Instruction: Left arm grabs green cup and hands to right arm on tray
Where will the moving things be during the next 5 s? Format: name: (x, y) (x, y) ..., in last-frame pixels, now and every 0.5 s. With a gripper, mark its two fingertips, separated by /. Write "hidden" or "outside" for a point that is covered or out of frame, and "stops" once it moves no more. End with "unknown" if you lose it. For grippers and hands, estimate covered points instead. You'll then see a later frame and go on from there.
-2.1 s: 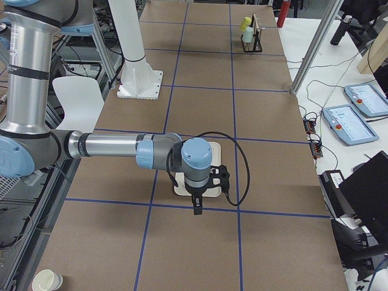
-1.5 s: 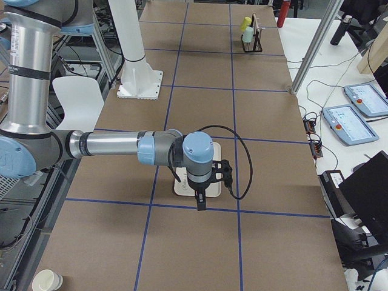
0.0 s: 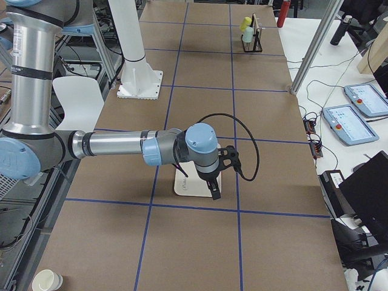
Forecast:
pale green cup: (248, 35) (248, 35) (248, 35) (248, 35) (248, 35) (248, 35) (248, 35) (248, 35) (248, 35) (249, 32) (249, 26)
robot's left gripper: outside (234, 0)/(229, 4) (238, 10)/(236, 14) (244, 20)/(243, 25) (248, 26)/(247, 32) (248, 28)/(247, 35) (248, 30)/(247, 37) (248, 31)/(247, 37) (247, 31)/(247, 37) (248, 30)/(248, 34) (248, 23)/(248, 27)
robot's right gripper: (209, 174)/(216, 194) (216, 162)/(226, 180) (220, 153)/(230, 169) stops

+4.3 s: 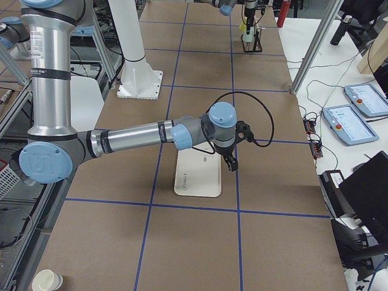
pale green cup: (248, 35) (250, 29) (248, 23) (247, 17) (242, 28) (238, 36) (229, 35) (220, 33) (210, 30) (201, 28) (198, 26)
robot's left gripper: (248, 31)/(247, 36) (249, 26)/(248, 31) (247, 17)/(246, 21) (245, 13)/(246, 18) (241, 26)/(242, 29) (236, 35)/(237, 36) (226, 34)/(228, 31) (214, 33)/(216, 27) (206, 27)/(207, 19) (199, 29)/(201, 20) (197, 29)/(198, 21)
robot's right gripper: (220, 152)/(230, 168) (220, 152)/(230, 168) (220, 151)/(230, 167) (218, 143)/(227, 160) (220, 122)/(226, 139) (226, 92)/(228, 109) (224, 65)/(224, 83) (212, 50)/(214, 68) (199, 36)/(202, 52) (188, 24)/(191, 39) (186, 19)/(189, 34)

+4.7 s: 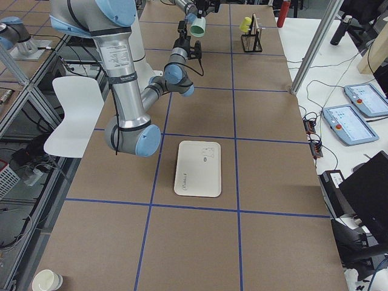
pale green cup: (198, 27) (198, 26) (198, 26) (198, 25) (198, 25) (198, 25) (198, 26) (203, 28) (213, 38) (221, 57) (225, 79)
robot's left gripper: (198, 29)/(199, 20) (197, 29)/(198, 21) (196, 29)/(197, 20) (196, 29)/(197, 20) (195, 29)/(196, 20) (195, 29)/(196, 21) (194, 29)/(196, 19) (195, 29)/(196, 16) (199, 30)/(201, 18) (210, 31)/(212, 22) (223, 30)/(225, 27)
robot's right gripper: (187, 21)/(190, 36) (187, 18)/(190, 33) (191, 17)/(194, 32) (195, 14)/(197, 29) (197, 13)/(199, 29) (197, 15)/(199, 28) (198, 21)/(199, 23) (201, 21)/(201, 22) (216, 32)/(216, 33) (226, 56)/(226, 57) (227, 73)/(227, 73)

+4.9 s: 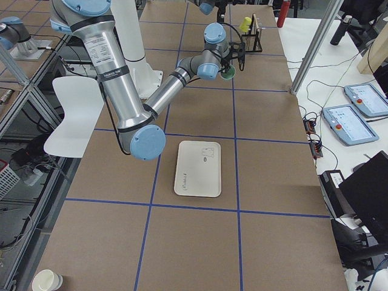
pale green cup: (227, 71) (219, 100) (210, 128) (205, 152) (205, 163) (202, 166) stops
robot's left gripper: (219, 30)/(222, 25) (229, 30)/(229, 30) (227, 21)/(225, 24) (224, 6)/(219, 10) outside outside outside outside stops
robot's right gripper: (228, 68)/(228, 68) (223, 89)/(223, 90) (211, 122)/(211, 123) (203, 147)/(204, 148) (205, 158)/(206, 159) (203, 159)/(203, 162) (202, 151)/(204, 164) (208, 151)/(213, 168) (207, 166)/(212, 184) (195, 187)/(199, 209) (185, 198)/(188, 221)

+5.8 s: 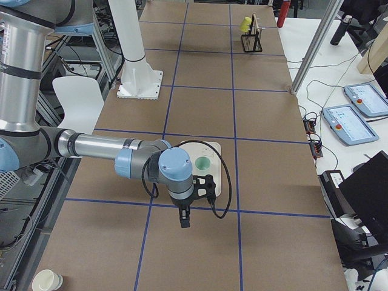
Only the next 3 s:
robot's right gripper: (185, 198)/(187, 222) (184, 200)/(186, 223) (186, 196)/(188, 220) (191, 192)/(192, 214) stops

